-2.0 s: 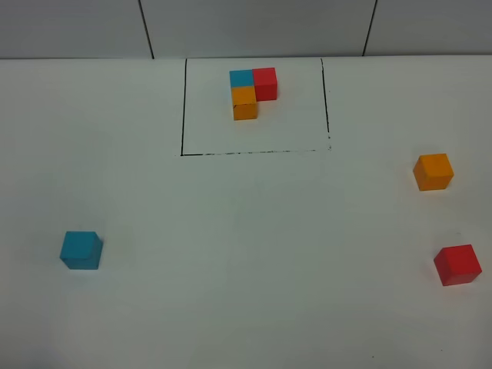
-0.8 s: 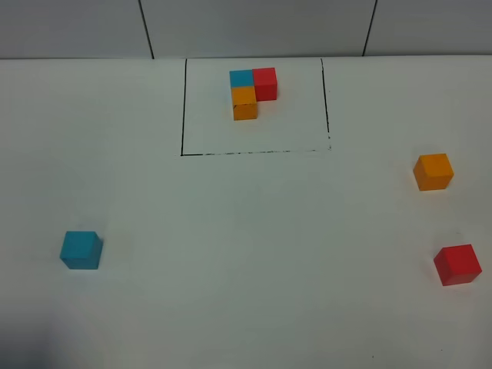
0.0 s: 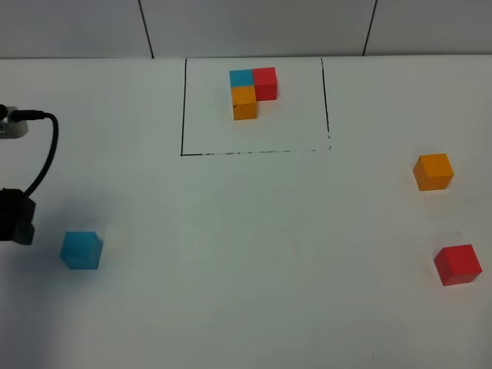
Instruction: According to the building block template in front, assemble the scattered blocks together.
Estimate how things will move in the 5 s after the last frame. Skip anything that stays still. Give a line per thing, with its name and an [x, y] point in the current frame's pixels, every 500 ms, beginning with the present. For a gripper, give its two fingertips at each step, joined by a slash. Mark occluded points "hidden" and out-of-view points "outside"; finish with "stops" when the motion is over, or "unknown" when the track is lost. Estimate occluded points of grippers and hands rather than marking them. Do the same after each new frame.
blue cube: [81, 250] [81, 250] [81, 250] [81, 250] [81, 249] [79, 248] hidden [261, 163] [264, 171] stops
left gripper: [25, 241]/[0, 240] [78, 239]/[15, 236] [88, 250]/[27, 249] [94, 258]/[35, 257] [95, 265]/[47, 263] [119, 244]/[90, 240] [206, 191]/[187, 185] [252, 189]/[240, 178] [262, 198]/[253, 187] [262, 199]/[253, 188] [257, 191]/[249, 179]

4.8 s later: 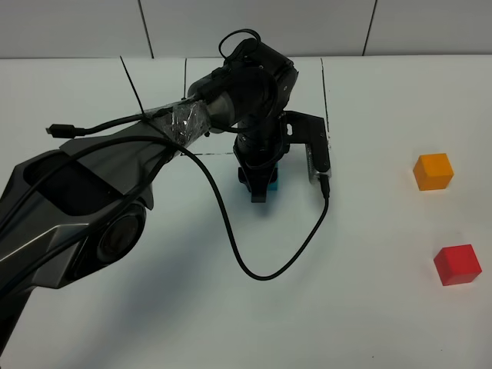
left gripper: [258, 199]/[251, 186] [254, 179]/[246, 169] outside outside outside outside outside outside outside outside outside

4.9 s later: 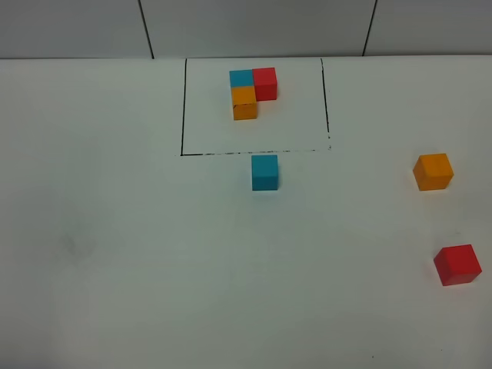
right gripper: outside outside outside outside outside outside outside outside [460, 189]/[490, 187] [428, 176]/[490, 172] [417, 169]/[485, 164]

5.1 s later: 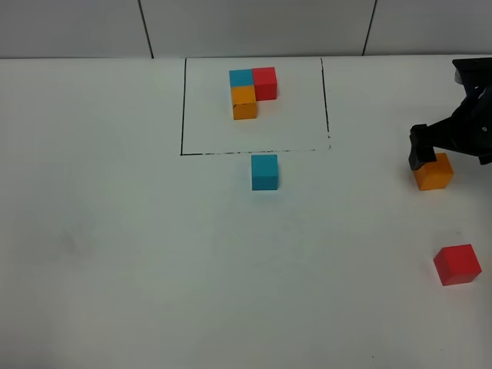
orange cube: [433, 171] [433, 171] [437, 173] [366, 195] [306, 213] [280, 216] [267, 214] [265, 206] [266, 200] [268, 196] [268, 194]
right gripper: [415, 167]/[484, 161] [406, 180]/[469, 178] [423, 181]/[454, 183] [351, 205]/[384, 204] [290, 224]/[325, 221] [263, 228]/[297, 225] [250, 227]/[283, 224] [249, 220]/[281, 218] [250, 214]/[282, 212] [252, 211]/[284, 209] [251, 209]/[285, 207]

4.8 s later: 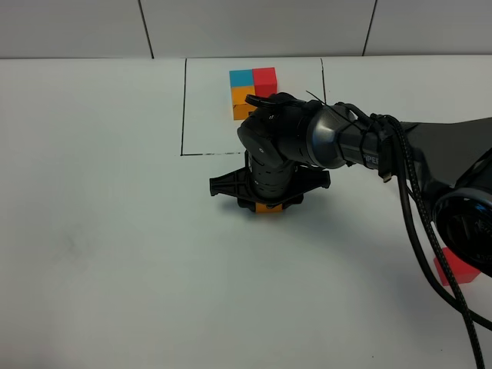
red cube: [457, 265] [457, 265] [457, 265] [457, 265] [457, 265] [457, 265] [457, 265] [457, 265] [459, 265] [460, 259] [427, 223]
right gripper: [253, 209]/[285, 207] [249, 208]/[285, 206] [238, 206]/[289, 206] [254, 207]/[323, 203] [310, 218]/[385, 208] [404, 251]/[481, 239] [428, 271]/[490, 261] [434, 278]/[490, 266] [443, 283]/[489, 272] [447, 281]/[481, 273] [422, 251]/[439, 240]

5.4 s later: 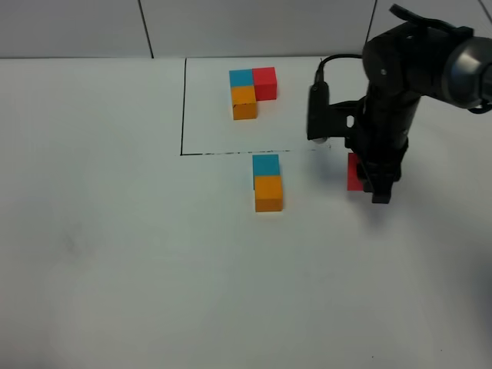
red cube: [362, 171] [335, 168] [322, 167] [310, 166] [303, 166] [301, 168] [300, 168] [298, 170] [295, 170] stops
right gripper: [381, 201]/[369, 188] [356, 195]/[343, 184] [345, 195]/[331, 182] [333, 194]/[319, 181] [327, 194]/[312, 182] [324, 196]/[309, 184] [323, 197]/[308, 185] [321, 198]/[306, 187] [319, 199]/[304, 188] [315, 200]/[300, 188] [313, 199]/[299, 188]

